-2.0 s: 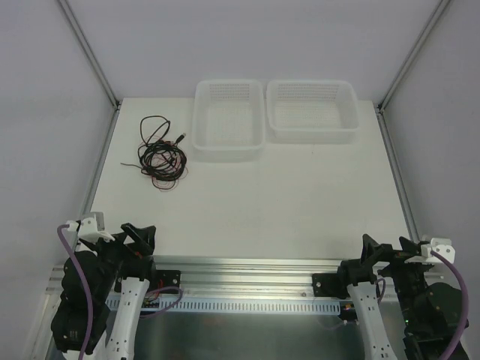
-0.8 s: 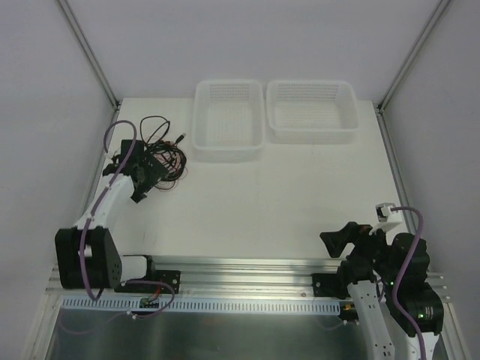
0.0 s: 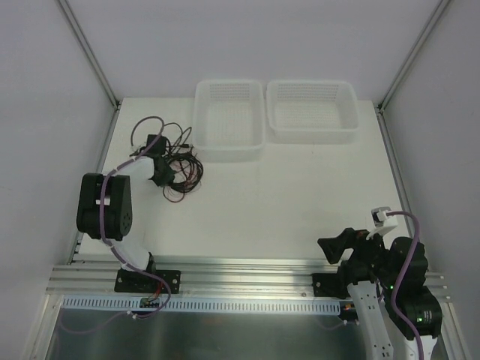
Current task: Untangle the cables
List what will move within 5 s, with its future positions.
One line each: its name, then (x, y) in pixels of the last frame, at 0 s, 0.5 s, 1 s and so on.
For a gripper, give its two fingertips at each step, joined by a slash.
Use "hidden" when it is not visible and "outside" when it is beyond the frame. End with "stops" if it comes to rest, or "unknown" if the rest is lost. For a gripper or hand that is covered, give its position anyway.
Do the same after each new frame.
black USB cable: (179, 158) (240, 227) (251, 208) (251, 208) (252, 207) (261, 198) (270, 192) (259, 209) (249, 224) (246, 224) (245, 221)
coiled black cable: (181, 173) (231, 245) (239, 222) (239, 222) (238, 223) (229, 213) (212, 196) (210, 210) (214, 229) (214, 229) (212, 225)
looped black cable: (180, 174) (229, 244) (238, 221) (238, 221) (238, 222) (234, 208) (221, 195) (222, 210) (223, 226) (223, 226) (220, 222)
thin red wire: (182, 174) (231, 243) (240, 222) (240, 222) (240, 222) (236, 210) (224, 201) (226, 214) (239, 225) (239, 225) (233, 221)
thin red wire: (182, 178) (229, 247) (237, 229) (237, 229) (237, 230) (234, 219) (222, 208) (232, 218) (245, 229) (245, 229) (237, 224)
robot's left gripper: (170, 184)/(172, 183) (213, 243)/(215, 244) (223, 216)/(225, 216) (209, 209)/(233, 215) (211, 229)/(228, 227) (210, 215)/(212, 215) (193, 201)/(195, 200) (191, 219)/(200, 216) (207, 230)/(227, 230) (222, 232)/(235, 233) (228, 225)/(229, 225)
robot's right gripper: (320, 239)/(344, 236) (313, 240)/(334, 238) (306, 228)/(325, 227) (282, 216)/(302, 207) (271, 197)/(274, 194) (307, 181)/(307, 181) (341, 192)/(341, 192) (313, 219)/(327, 220) (295, 214)/(315, 211) (272, 222)/(291, 214) (265, 224)/(281, 212)

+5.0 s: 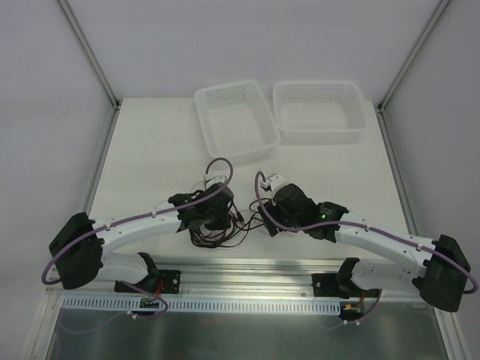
black USB cable: (245, 220) (255, 212) (288, 206) (265, 224) (263, 224) (263, 225) (264, 225) (279, 222) (301, 216) (300, 216) (295, 206)
coiled black cable: (211, 225) (189, 222) (173, 223) (176, 223) (178, 224) (179, 223) (179, 222) (178, 217) (176, 208) (176, 209) (188, 215)
looped black cable: (220, 222) (215, 215) (223, 212) (223, 215) (223, 216) (225, 214) (227, 212) (227, 205) (228, 194) (229, 195) (233, 204)
thin red wire: (233, 221) (221, 214) (219, 210) (220, 213) (221, 213) (221, 212) (222, 210) (225, 205) (229, 196) (233, 196) (235, 205)
thin red wire: (237, 224) (235, 218) (250, 205) (250, 209) (250, 209) (251, 208) (253, 207) (254, 205) (251, 202) (253, 199) (240, 209)
robot's left gripper: (228, 225)/(229, 225) (203, 214)/(203, 214) (183, 222)/(183, 222) (188, 221)/(190, 220) (189, 222)/(207, 215) (191, 224)/(207, 218) (191, 217)/(206, 211) (182, 203)/(196, 195) (177, 199)/(191, 189) (177, 200)/(190, 190) (183, 198)/(202, 189)
robot's right gripper: (265, 224)/(281, 212) (287, 210)/(287, 210) (360, 186)/(360, 186) (322, 210)/(342, 206) (258, 242)/(270, 226) (239, 259)/(244, 242) (237, 256)/(238, 253) (261, 243)/(261, 243) (315, 201)/(315, 201) (328, 182)/(328, 182) (279, 179)/(279, 179)

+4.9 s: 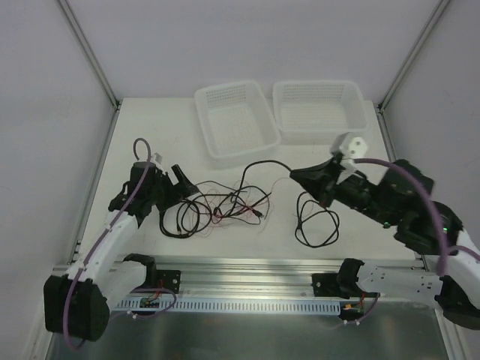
black USB cable: (296, 205) (290, 216) (285, 223) (282, 223) (281, 220) (285, 228) (323, 209) (360, 206) (355, 231) (354, 236) (358, 230)
looped black cable: (233, 203) (237, 207) (237, 208) (237, 207) (239, 205) (241, 205) stops
thin red wire: (234, 205) (241, 204) (244, 203) (245, 202) (248, 201) (250, 201) (256, 201) stops
thin red wire: (240, 209) (240, 211) (244, 209) (249, 207) (256, 207) (258, 206) (264, 205) stops
robot's left gripper: (179, 201)/(198, 190) (211, 214)/(229, 217) (230, 203)/(249, 203) (245, 196)/(246, 196) (216, 158)/(217, 159) (196, 160)/(197, 160) (214, 170)/(237, 179) (213, 196)/(237, 200) (193, 189)/(218, 190) (181, 189)/(207, 193) (172, 192)/(199, 196)
robot's right gripper: (291, 171)/(291, 171) (265, 192)/(265, 192) (279, 191)/(279, 191) (283, 195)/(283, 195) (300, 204)/(300, 204) (300, 203)/(300, 203) (351, 164)/(351, 164) (367, 148)/(367, 148) (359, 190)/(359, 190) (331, 213)/(355, 221) (329, 229)/(350, 241)

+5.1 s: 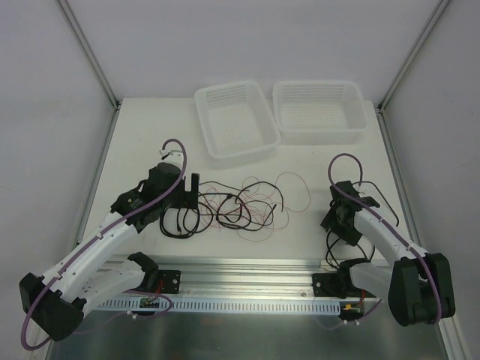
black USB cable: (359, 229) (357, 227) (355, 201) (351, 148) (340, 84) (333, 77) (330, 104) (337, 111) (335, 111) (334, 111) (317, 114)
robot's right gripper: (329, 230)/(347, 241) (334, 233)/(335, 233) (338, 208)/(338, 208) (351, 142)/(351, 142) (334, 74)/(334, 74) (329, 54)/(329, 54) (313, 105)/(319, 107) (308, 103)/(325, 106) (329, 106)/(344, 112) (319, 120)/(320, 121) (297, 118)/(298, 118)

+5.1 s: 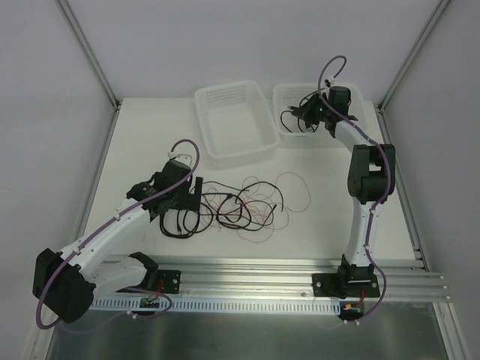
black USB cable: (312, 115) (317, 119) (319, 123) stops
thin red wire: (257, 201) (257, 201) (257, 201) (257, 201) (257, 201) (267, 195) (299, 182) (323, 176) (310, 179) (307, 180) (304, 181)
robot's left gripper: (170, 199)/(197, 202) (170, 199)/(197, 202) (171, 198)/(198, 202) (178, 203)/(204, 205) (199, 216)/(224, 215) (192, 226)/(216, 219) (194, 220)/(216, 211) (196, 221)/(219, 214) (248, 186)/(268, 201) (287, 183)/(300, 209) (305, 196)/(308, 202)
robot's right gripper: (294, 114)/(294, 114) (296, 122)/(301, 127) (309, 109)/(326, 117) (288, 180)/(306, 179) (266, 202)/(280, 193) (270, 201)/(270, 201) (342, 154)/(342, 154) (357, 156)/(357, 156) (327, 162)/(327, 162) (325, 165)/(325, 165) (327, 169)/(327, 169)

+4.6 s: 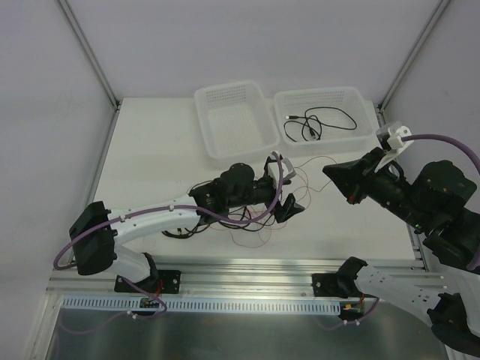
thin red wire: (306, 180) (303, 181) (291, 169) (255, 113) (231, 82) (234, 109) (235, 124) stops
thin red wire: (262, 211) (262, 211) (262, 211) (262, 211) (262, 211) (262, 211) (262, 211) (262, 211) (262, 211) (264, 206) (269, 197)
robot's left gripper: (292, 183)/(305, 208) (307, 198)/(308, 199) (299, 175)/(300, 175) (260, 92)/(260, 93) (245, 51)/(246, 51) (236, 81)/(239, 82) (216, 113)/(238, 113) (227, 184)/(248, 185) (225, 214)/(248, 216) (222, 213)/(245, 214) (215, 211)/(238, 210)
robot's right gripper: (324, 166)/(324, 166) (326, 171)/(326, 171) (326, 187)/(351, 177) (331, 200)/(359, 190) (318, 206)/(345, 196) (312, 209)/(339, 199) (303, 208)/(330, 200) (284, 211)/(308, 208) (271, 227)/(281, 227) (266, 231)/(267, 231) (277, 204)/(277, 204)

